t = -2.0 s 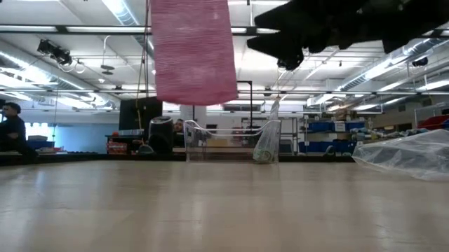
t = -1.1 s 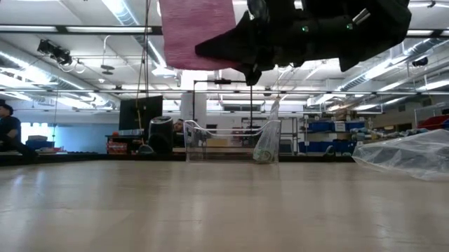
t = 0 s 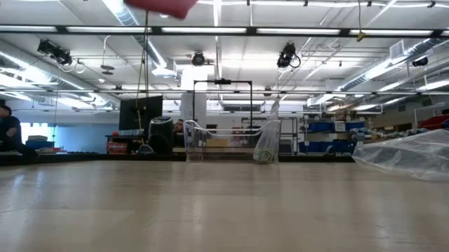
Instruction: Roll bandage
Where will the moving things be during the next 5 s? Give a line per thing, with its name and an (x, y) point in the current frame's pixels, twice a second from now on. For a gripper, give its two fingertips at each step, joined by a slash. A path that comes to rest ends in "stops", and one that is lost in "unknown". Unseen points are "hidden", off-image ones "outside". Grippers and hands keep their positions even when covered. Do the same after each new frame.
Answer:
pink bandage: (161, 4) (174, 41) (209, 36) (224, 25) (227, 23) (227, 25) (224, 65) (220, 73) (221, 37) (227, 27) (229, 13)
robot's left gripper: outside (141, 62)/(141, 62) (178, 42)/(178, 42) (193, 20)/(193, 20) (194, 14)/(194, 14) (194, 13)/(193, 12) (193, 9)/(193, 9) outside outside outside outside
robot's right gripper: outside outside outside outside/(194, 6) outside/(198, 20) (200, 22)/(211, 49) (212, 23)/(220, 56) (254, 11)/(252, 30) (279, 40)/(270, 57) (254, 3)/(245, 29) (233, 34)/(230, 48)

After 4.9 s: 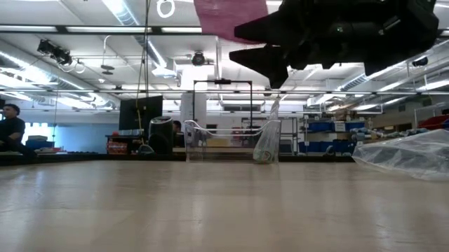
pink bandage: (232, 14) (216, 9) (208, 8) (210, 13) (213, 18) (215, 19) (218, 19) (219, 15) hidden hidden hidden
robot's left gripper: outside outside (174, 24)/(174, 24) (184, 47)/(184, 47) (185, 15)/(185, 15) (185, 13)/(185, 13) outside outside outside outside outside
robot's right gripper: (235, 33)/(230, 55) (245, 1)/(245, 1) outside outside (198, 9)/(202, 22) (195, 5)/(205, 35) (197, 8)/(204, 40) outside outside/(269, 12) outside/(249, 8) outside

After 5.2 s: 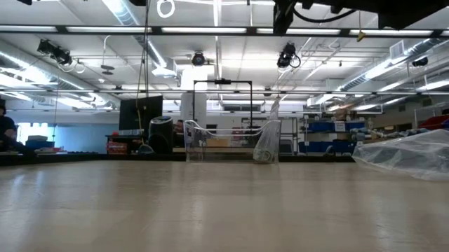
robot's right gripper: outside outside outside outside (232, 6)/(233, 18) outside outside outside outside outside outside/(237, 8)

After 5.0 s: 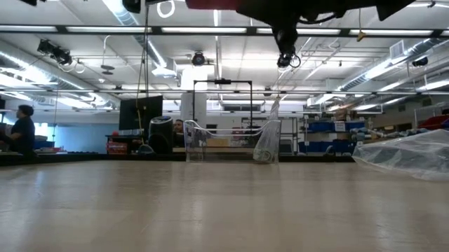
pink bandage: (216, 1) (180, 61) (143, 120) (132, 131) (142, 130) (144, 129) (144, 128) (144, 129) (145, 131) stops
robot's left gripper: outside (180, 27)/(180, 26) (136, 97)/(135, 96) (124, 97)/(123, 97) (134, 110)/(132, 109) (145, 100)/(142, 99) (147, 100)/(144, 99) stops
robot's right gripper: outside/(237, 8) (305, 11)/(295, 32) (318, 38)/(307, 55) (318, 38)/(307, 55) (319, 38)/(307, 55) (320, 38)/(308, 55) (320, 37)/(309, 54) (320, 37)/(309, 54) (322, 36)/(310, 54) (322, 36)/(310, 53) (325, 35)/(313, 52)

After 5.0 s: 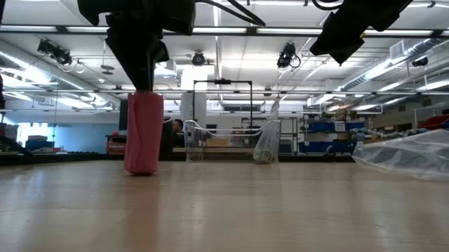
clear plastic zip bag: (412, 155) (412, 155) (412, 155) (412, 155) (412, 155) (412, 155) (412, 155) (413, 154) (413, 153) (414, 151) (403, 150)
robot's left gripper: (150, 99)/(147, 98) (138, 100)/(138, 100) (154, 85)/(154, 84) (164, 74)/(163, 73) outside outside outside outside outside outside outside
robot's right gripper: (325, 35)/(313, 52) (326, 34)/(313, 52) (330, 32)/(316, 50) (369, 69)/(350, 81) outside outside outside outside outside outside (411, 40)/(411, 40)

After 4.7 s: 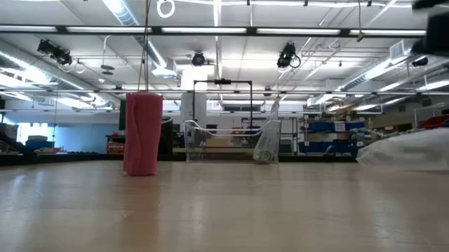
clear plastic zip bag: (414, 150) (400, 151) (400, 154) (399, 156) (397, 157) (379, 111) (357, 62) (336, 53) (315, 43) (292, 34) (258, 29)
robot's right gripper: outside outside (411, 77)/(394, 78) (407, 158)/(393, 149) (411, 172)/(401, 163) (401, 99)/(400, 98) outside outside outside outside outside

